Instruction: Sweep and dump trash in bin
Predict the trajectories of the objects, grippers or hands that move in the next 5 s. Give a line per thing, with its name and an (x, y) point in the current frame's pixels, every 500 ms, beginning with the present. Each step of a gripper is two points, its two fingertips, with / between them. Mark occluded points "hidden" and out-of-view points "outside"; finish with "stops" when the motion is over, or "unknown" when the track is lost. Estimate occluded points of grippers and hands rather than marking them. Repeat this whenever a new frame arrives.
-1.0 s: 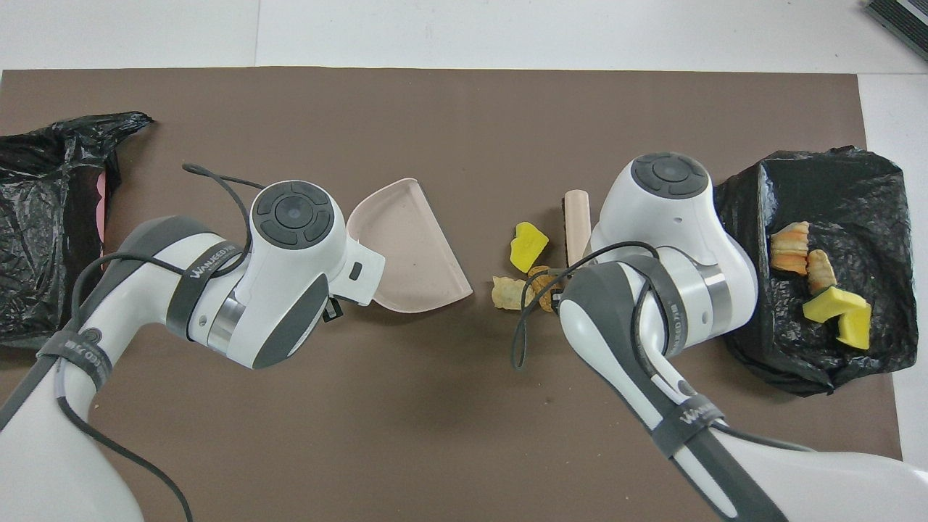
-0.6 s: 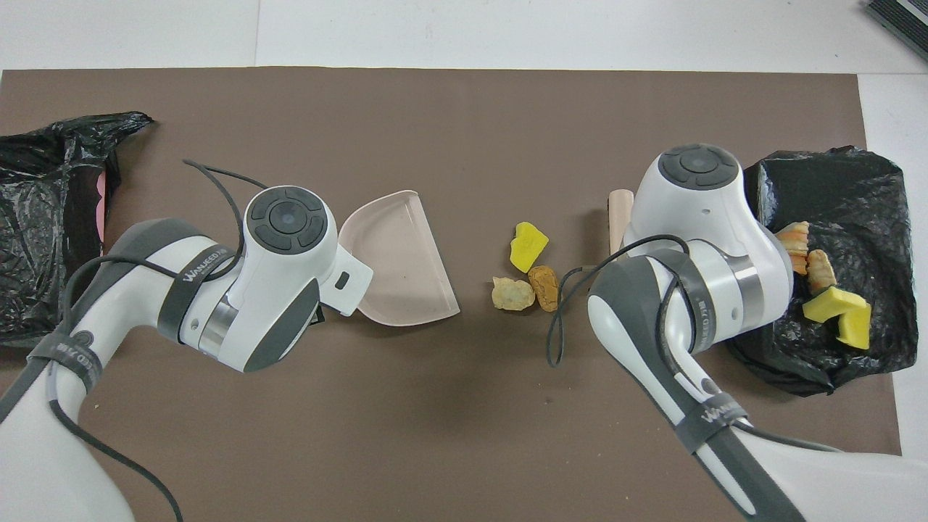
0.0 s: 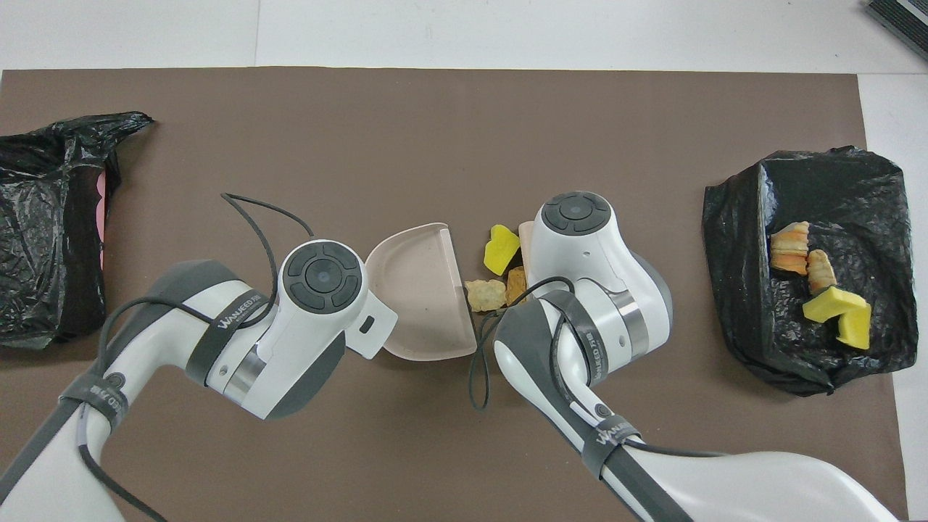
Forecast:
beige dustpan: (410, 296) (407, 296) (397, 296) (310, 257) (148, 232) (65, 229) (6, 249) hidden hidden hidden hidden
beige hand brush: (534, 309) (481, 310) (442, 302) (454, 381) (457, 428) (452, 428) (452, 419) stops
yellow sponge piece: (502, 249) (416, 261) (390, 270) (302, 229) (141, 207) (54, 204) hidden hidden hidden hidden hidden
pale nugget: (484, 294) (429, 304) (384, 309) (293, 274) (133, 254) (49, 254) hidden hidden hidden hidden hidden
brown oblong nugget: (518, 286) (464, 300) (416, 306) (335, 271) (178, 249) (97, 246) (0, 268) (28, 254) (44, 246) stops
robot's left gripper: (325, 323)/(322, 305) (321, 324)/(318, 306) (308, 319)/(305, 300) (219, 286)/(216, 266) (34, 274)/(27, 253) outside outside outside outside outside outside
robot's right gripper: (551, 354)/(536, 356) (454, 358)/(440, 358) (473, 362)/(457, 362) (456, 444)/(438, 443) (460, 482)/(444, 481) (452, 472)/(436, 472) (473, 451)/(432, 451) (523, 368)/(465, 363) (585, 299)/(525, 288) (691, 257)/(623, 249) (796, 257)/(720, 253)

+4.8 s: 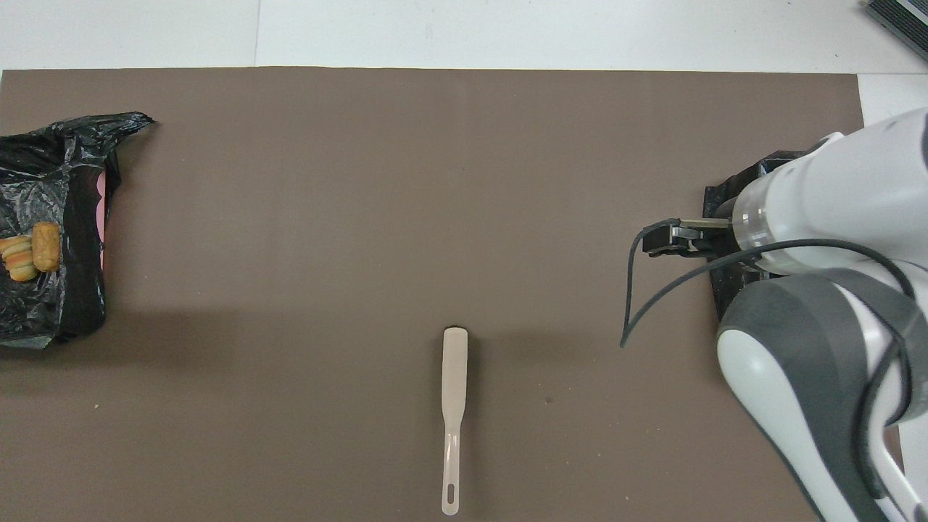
beige dustpan: hidden (10, 213) (83, 167) (249, 155) (368, 154) (411, 163) (442, 157) (448, 161) (455, 174) stops
robot's left gripper: outside outside outside (212, 228)/(193, 218) (349, 235)/(330, 231) (412, 236)/(392, 236) (455, 226)/(437, 227) (458, 234)/(441, 235) (470, 233)/(429, 234) (381, 238)/(320, 240) (245, 264)/(172, 259)
robot's right gripper: (751, 255)/(679, 252) (836, 260)/(757, 257) (851, 259)/(771, 254) (851, 259)/(770, 255) (851, 259)/(770, 255) (851, 259)/(770, 254) (851, 259)/(770, 254) (851, 259)/(770, 254) (851, 263)/(771, 259) (862, 263)/(782, 257) (873, 264)/(793, 256)

